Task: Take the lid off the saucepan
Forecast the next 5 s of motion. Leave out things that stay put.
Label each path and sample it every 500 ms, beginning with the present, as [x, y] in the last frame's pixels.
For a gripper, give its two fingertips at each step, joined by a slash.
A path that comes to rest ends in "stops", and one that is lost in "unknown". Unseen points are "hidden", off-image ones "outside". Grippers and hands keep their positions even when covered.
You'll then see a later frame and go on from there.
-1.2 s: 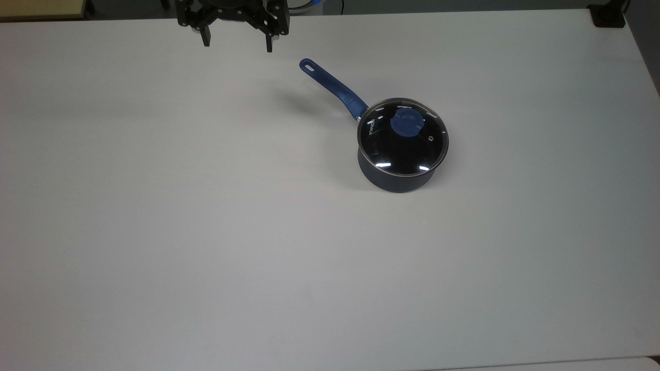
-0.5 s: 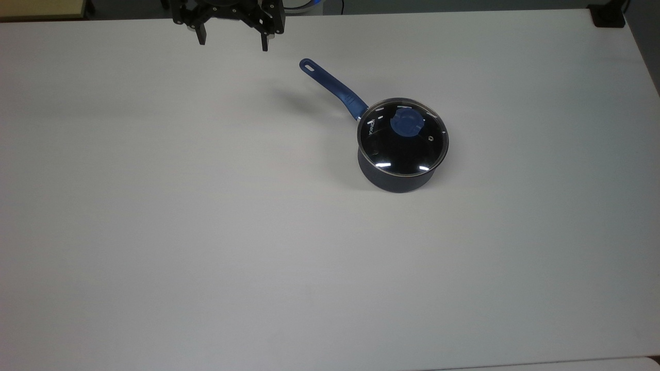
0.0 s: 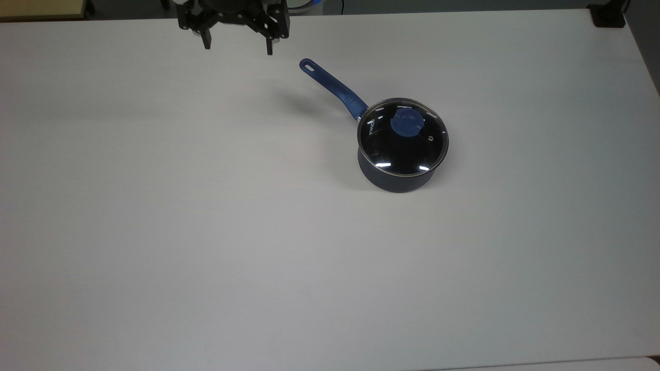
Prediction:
glass lid with blue knob: [403, 135] [403, 135] [403, 135] [403, 135] [404, 136] [407, 138] [404, 134] [377, 124] [293, 143] [260, 170] [260, 182]
gripper: [211, 45]/[268, 50] [246, 72]/[300, 73] [324, 81]/[374, 92] [377, 92]/[422, 110] [386, 119]/[427, 139] [397, 122]/[429, 137] [397, 122]/[426, 135] [368, 105]/[398, 117] [267, 125]/[295, 139] [242, 154]/[268, 169] [245, 168]/[270, 182]

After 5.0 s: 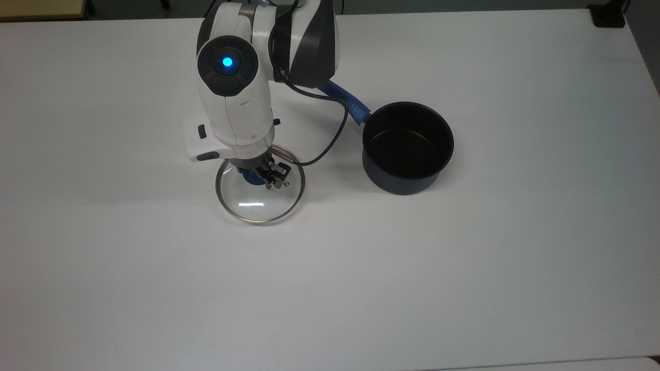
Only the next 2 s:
gripper: [245, 168]/[270, 182] [245, 169]/[270, 183] [242, 167]/[274, 185] [260, 136]/[303, 156] [279, 69]/[331, 83]

